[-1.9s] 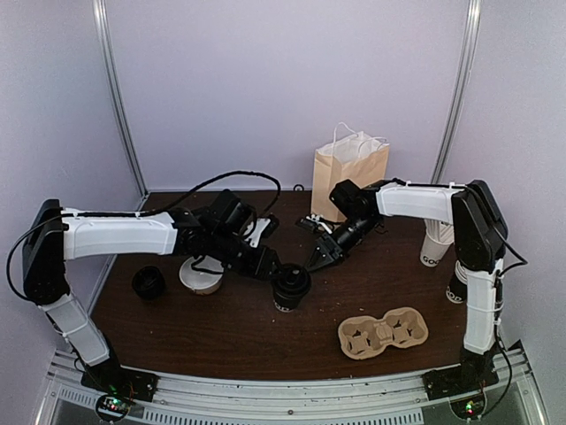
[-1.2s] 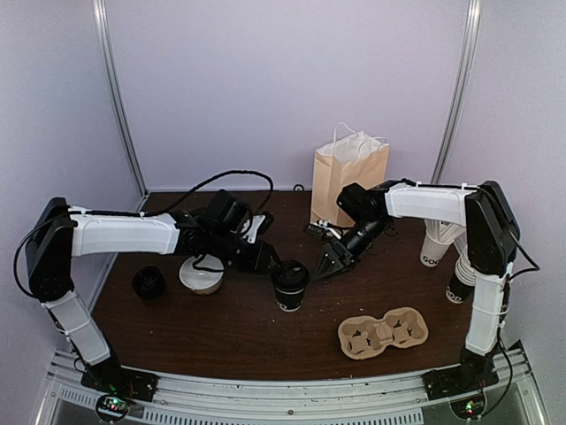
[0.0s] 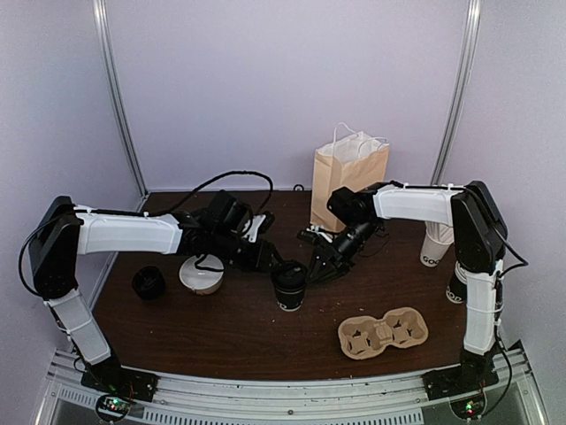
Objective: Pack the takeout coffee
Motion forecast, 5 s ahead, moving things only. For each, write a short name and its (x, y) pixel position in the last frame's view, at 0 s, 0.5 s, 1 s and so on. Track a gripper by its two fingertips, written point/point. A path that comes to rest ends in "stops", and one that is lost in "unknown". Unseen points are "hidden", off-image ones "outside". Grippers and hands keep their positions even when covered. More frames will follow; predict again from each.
black lidded coffee cup: (289, 284) (287, 284) (288, 283) (288, 283) (288, 283) (288, 283) (288, 283) (288, 283) (290, 281) (298, 273) (351, 242)
robot's left gripper: (272, 267)/(284, 268) (270, 267)/(282, 268) (265, 255)/(278, 258) (227, 192)/(250, 205) (205, 205)/(229, 224) (201, 192)/(232, 212) (194, 201)/(226, 217) (181, 199)/(216, 210) stops
robot's right gripper: (308, 284)/(317, 286) (308, 274)/(316, 274) (318, 258)/(325, 254) (340, 203)/(357, 180) (324, 231)/(335, 206) (293, 274)/(298, 245) (291, 278)/(294, 248) (289, 285)/(291, 255) (288, 282)/(290, 257) (298, 268)/(302, 245) (358, 234)/(368, 217)

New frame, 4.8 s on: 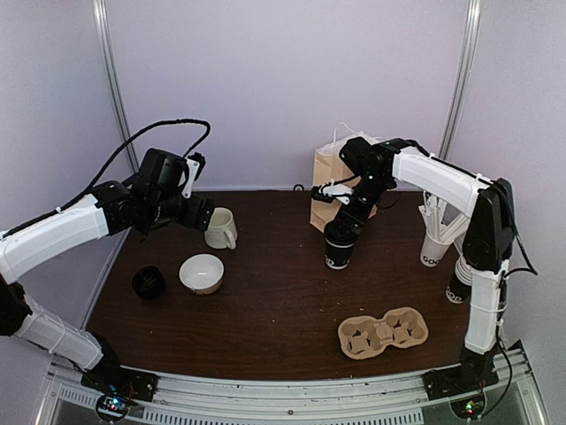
black lidded coffee cup: (340, 244) (373, 238) (387, 238) stops
brown paper bag: (348, 185) (348, 185) (348, 185) (348, 185) (348, 185) (344, 188) (335, 194) (337, 193) (329, 192) (302, 227) (308, 240)
robot's left gripper: (179, 196)/(213, 210) (181, 200)/(214, 214) (182, 202)/(215, 216) (185, 202)/(216, 217) (193, 206)/(220, 220) (194, 207)/(221, 221) (195, 207)/(222, 221) (200, 201)/(227, 215) (183, 188)/(212, 200) (192, 193)/(218, 203) (215, 193)/(238, 202)
robot's right gripper: (337, 239)/(346, 221) (381, 226)/(395, 213) (380, 230)/(398, 215) (376, 206)/(395, 192) (377, 150)/(393, 141) (376, 142)/(377, 142) (361, 127)/(361, 127) (361, 133)/(361, 133) (345, 124)/(345, 124) (320, 150)/(320, 150) (316, 167)/(321, 161)

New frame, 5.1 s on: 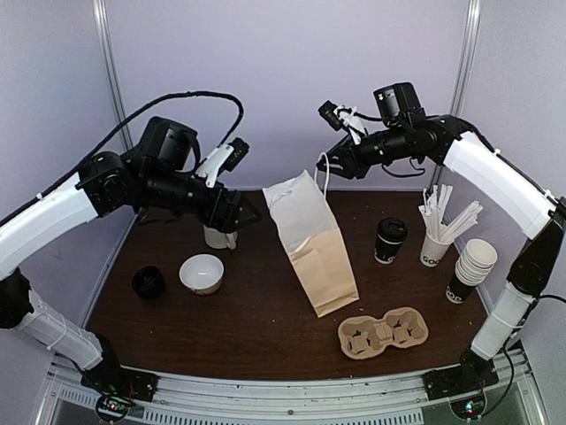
brown paper bag: (312, 242) (325, 238) (333, 239) (333, 239) (333, 240) (327, 244) (318, 247) (328, 248) (323, 248) (302, 245) (286, 236)
robot's left gripper: (239, 204)/(260, 217) (263, 215)/(293, 221) (251, 201)/(282, 208) (248, 197)/(277, 207) (284, 210)/(313, 223) (278, 204)/(309, 216) (266, 182)/(300, 193) (288, 190)/(319, 197) (288, 196)/(315, 201) (273, 186)/(290, 187) (266, 188)/(288, 194)
robot's right gripper: (319, 166)/(325, 160) (325, 168)/(330, 161) (353, 160)/(363, 152) (379, 177)/(390, 170) (387, 220)/(395, 210) (355, 261)/(358, 250) (349, 262)/(351, 251) (357, 264)/(359, 251) (358, 263)/(361, 249) (362, 262)/(365, 249) (387, 294)/(386, 273)

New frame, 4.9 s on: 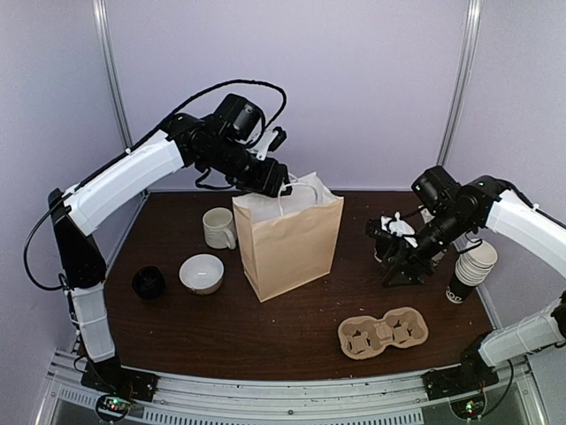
cardboard cup carrier: (383, 333) (383, 333) (383, 333) (383, 333) (383, 333) (382, 331) (380, 327) (376, 305) (375, 260) (365, 194) (343, 166)
robot's left gripper: (269, 188)/(290, 193) (248, 181)/(269, 194) (213, 182)/(237, 197) (211, 183)/(236, 197) (212, 186)/(236, 200) (212, 186)/(236, 200) (213, 176)/(237, 191) (248, 156)/(268, 176) (254, 176)/(265, 186) (265, 187)/(267, 188) (272, 193)/(273, 193)
robot's right gripper: (384, 286)/(383, 266) (396, 322)/(391, 305) (393, 335)/(387, 319) (390, 338)/(383, 322) (389, 339)/(383, 324) (387, 338)/(383, 325) (385, 329)/(382, 317) (382, 313)/(379, 302) (386, 265)/(385, 252) (382, 206)/(381, 192) (353, 157)/(354, 143)

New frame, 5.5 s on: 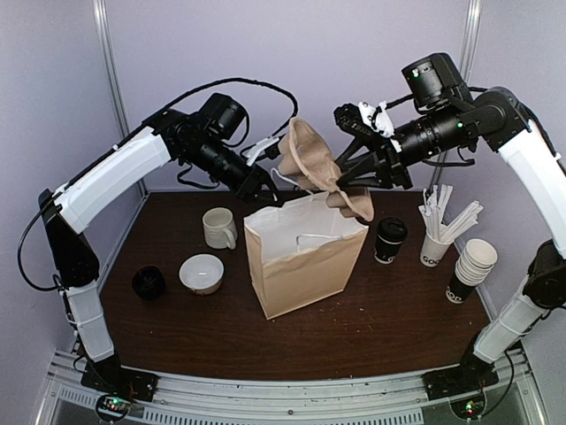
brown paper bag: (302, 253) (313, 265) (315, 279) (313, 286) (314, 285) (315, 286) (316, 287) (318, 288) stops
cardboard cup carrier: (323, 170) (316, 200) (312, 225) (312, 239) (311, 238) (308, 247) (315, 255) (318, 259) (319, 261) stops
robot's left gripper: (282, 204)/(282, 204) (290, 209)/(290, 209) (295, 226)/(295, 226) (295, 233)/(295, 233) (296, 231)/(296, 231) (296, 232)/(296, 232) (291, 229)/(295, 235) (277, 221)/(283, 230) (261, 233)/(269, 244) (250, 224)/(261, 233) (263, 228)/(276, 236)
robot's right gripper: (339, 183)/(336, 168) (334, 218)/(328, 201) (324, 234)/(318, 218) (327, 253)/(321, 239) (325, 247)/(319, 233) (319, 254)/(314, 241) (326, 261)/(321, 249) (326, 263)/(321, 251) (329, 264)/(325, 252) (331, 264)/(326, 252) (334, 263)/(329, 251)

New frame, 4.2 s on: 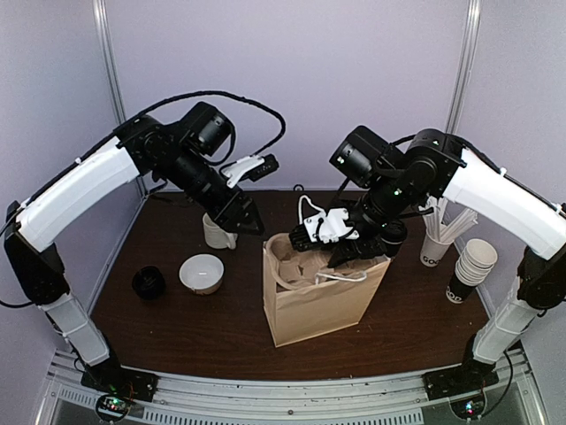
cardboard cup carrier: (319, 262) (321, 261) (323, 260) (326, 262) (328, 266) (328, 274) (332, 288) hidden hidden hidden hidden
robot's left gripper: (253, 223)/(263, 233) (258, 229)/(270, 237) (264, 231)/(277, 238) (257, 246)/(270, 255) (253, 249)/(264, 260) (254, 245)/(264, 256) (252, 229)/(263, 242) (231, 213)/(243, 226) (229, 217)/(241, 230) (229, 217)/(241, 230) (257, 225)/(267, 240)
robot's right gripper: (330, 264)/(325, 252) (332, 264)/(328, 252) (334, 262)/(330, 250) (337, 262)/(332, 250) (341, 265)/(336, 254) (342, 271)/(336, 260) (344, 279)/(338, 269) (334, 299)/(328, 290) (327, 312)/(319, 299) (333, 307)/(319, 284) (337, 285)/(322, 257)

